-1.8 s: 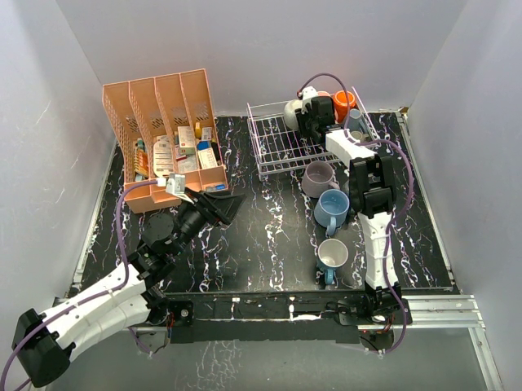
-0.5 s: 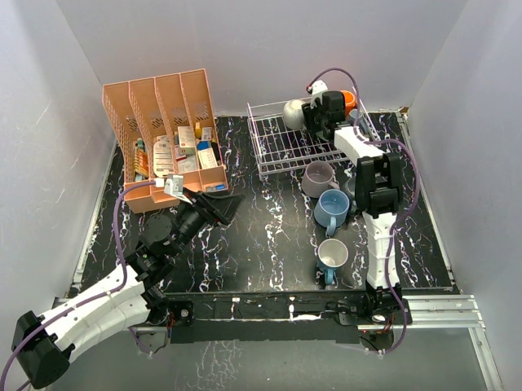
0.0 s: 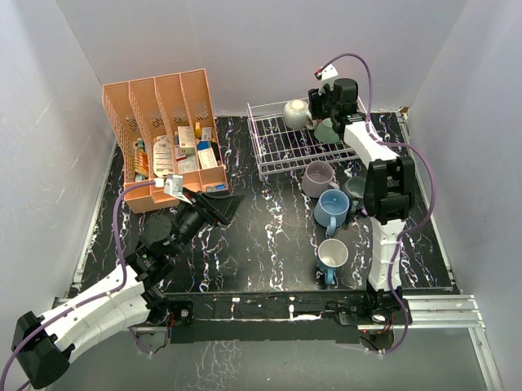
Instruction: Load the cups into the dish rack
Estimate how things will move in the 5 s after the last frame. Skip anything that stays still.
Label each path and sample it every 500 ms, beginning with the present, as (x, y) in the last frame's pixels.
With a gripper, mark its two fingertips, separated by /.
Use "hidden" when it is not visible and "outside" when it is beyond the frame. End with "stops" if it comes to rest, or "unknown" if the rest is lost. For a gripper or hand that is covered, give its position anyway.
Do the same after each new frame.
teal mug with yellow flower: (331, 258) (331, 258) (331, 258) (331, 258) (331, 258) (331, 258) (331, 258) (331, 258) (331, 258) (327, 256) (311, 246)
robot's left gripper: (230, 191)/(243, 194) (229, 191)/(241, 194) (228, 191)/(241, 194) (229, 191)/(241, 194) (234, 194)/(247, 197) (246, 200)/(258, 204) (277, 206)/(291, 211) (308, 226)/(326, 239) (312, 232)/(325, 245) (317, 238)/(321, 243) (316, 239)/(317, 240)
robot's right gripper: (310, 106)/(319, 103) (303, 115)/(303, 115) (316, 121)/(316, 121) (318, 119)/(319, 118) (316, 119)/(319, 117) (317, 148)/(320, 144) (343, 180)/(346, 175) (351, 181)/(354, 177) stops

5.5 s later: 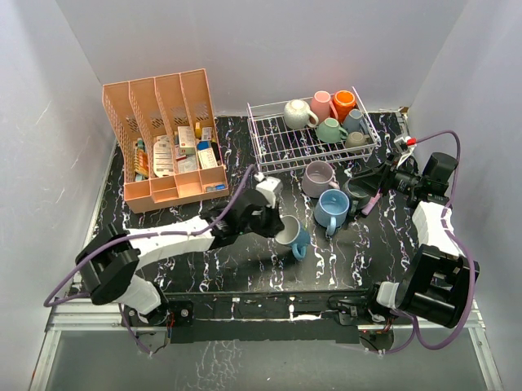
teal mug with yellow flower: (294, 235) (288, 223) (281, 213) (277, 207) (275, 202) (276, 184) (281, 166) (288, 157) (290, 160) (292, 159) (294, 157)
robot's left gripper: (285, 227)/(285, 227) (274, 215)/(274, 215) (268, 209)/(268, 209) (265, 204)/(265, 204) (262, 200)/(262, 200) (263, 178)/(263, 178) (268, 156)/(268, 156) (277, 152)/(277, 152) (277, 153)/(277, 153) (267, 158)/(272, 163) (236, 170)/(245, 179)
robot's right gripper: (351, 181)/(354, 176) (350, 182)/(353, 177) (349, 185)/(352, 180) (348, 187)/(350, 182) (327, 192)/(327, 186) (315, 193)/(318, 184) (298, 192)/(300, 183) (284, 184)/(286, 187) (284, 179)/(285, 182) (284, 186)/(284, 188) (290, 179)/(290, 179)

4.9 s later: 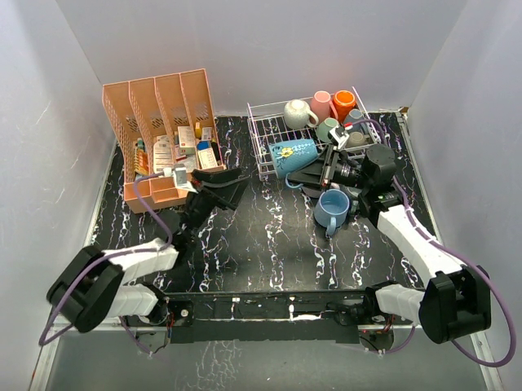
teal mug with yellow flower: (294, 158) (295, 142) (293, 119) (290, 111) (281, 114) (275, 114) stops
robot's left gripper: (241, 169)/(249, 177) (220, 193)/(233, 201) (212, 206)/(226, 211) (211, 211)/(226, 215) (209, 212)/(226, 215) (207, 211)/(224, 214) stops
robot's right gripper: (289, 180)/(289, 181) (291, 164)/(292, 164) (291, 139)/(292, 138) (291, 127)/(292, 126) (282, 130)/(284, 129) (278, 125)/(280, 124) (274, 128)/(277, 127) (277, 126)/(279, 125) (277, 126)/(282, 124) (277, 124)/(282, 121) (277, 126)/(279, 125)

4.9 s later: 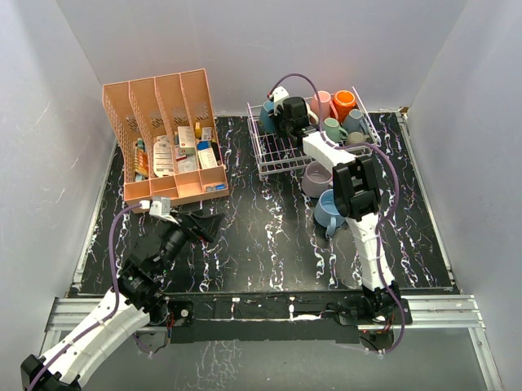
robot's left gripper: (204, 210)/(224, 213) (204, 210)/(224, 213) (204, 210)/(224, 213) (205, 210)/(224, 213) (205, 210)/(224, 212) (206, 210)/(224, 212) (206, 210)/(224, 213) (206, 211)/(224, 213) (207, 212)/(224, 214) (214, 211)/(230, 213) (223, 209)/(238, 211)
robot's right gripper: (276, 126)/(279, 124) (279, 127)/(282, 126) (278, 124)/(285, 121) (282, 118)/(287, 115) (278, 113)/(286, 108) (272, 109)/(273, 109) (277, 132)/(278, 131) (290, 121)/(291, 121) (287, 131)/(287, 131) (299, 133)/(300, 132) (329, 156)/(331, 155)

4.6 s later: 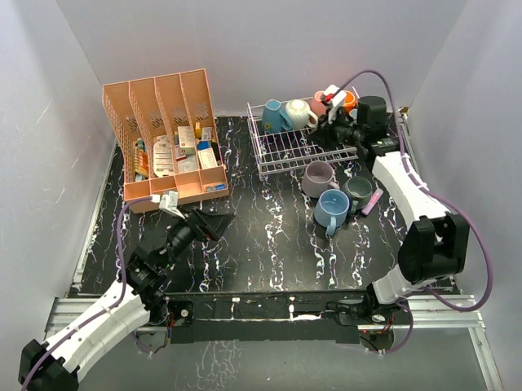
robot's left gripper: (218, 212)/(234, 214) (226, 206)/(240, 207) (239, 199)/(255, 200) (277, 206)/(301, 216) (286, 209)/(310, 220) (288, 204)/(312, 211) (296, 195)/(321, 197) (308, 190)/(325, 192) (313, 195)/(321, 197) (318, 197)/(321, 198) (317, 199)/(322, 200)
robot's right gripper: (308, 137)/(309, 135) (334, 161)/(336, 160) (352, 173)/(358, 168) (352, 174)/(359, 166) (353, 173)/(361, 166) (355, 172)/(363, 165) (356, 171)/(365, 165) (361, 170)/(371, 165) stops

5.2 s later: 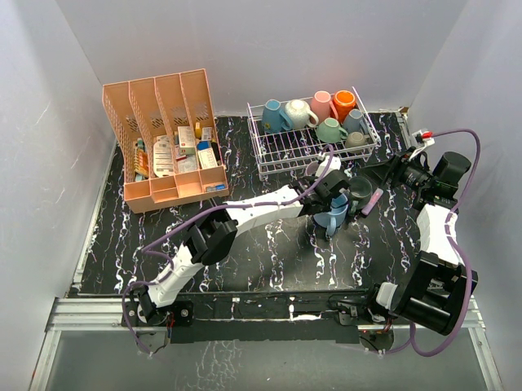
large light blue mug: (330, 211) (322, 217) (296, 220) (272, 218) (263, 209) (254, 200) (255, 200) (264, 187) (268, 167) (265, 160) (261, 153)
robot's left gripper: (318, 200)/(322, 201) (311, 204)/(312, 204) (272, 209)/(272, 209) (257, 208)/(257, 208) (248, 194)/(248, 194) (239, 189)/(239, 189) (241, 190)/(241, 190) (248, 175)/(249, 175) (254, 155)/(254, 156) (253, 151)/(253, 151) (251, 148)/(252, 148)
robot's right gripper: (362, 169)/(372, 165) (361, 171)/(371, 166) (357, 176)/(365, 171) (351, 184)/(357, 178) (324, 197)/(327, 189) (297, 218)/(298, 206) (287, 236)/(287, 218) (273, 233)/(272, 216) (262, 202)/(265, 186) (260, 190)/(264, 178) (261, 187)/(261, 185)

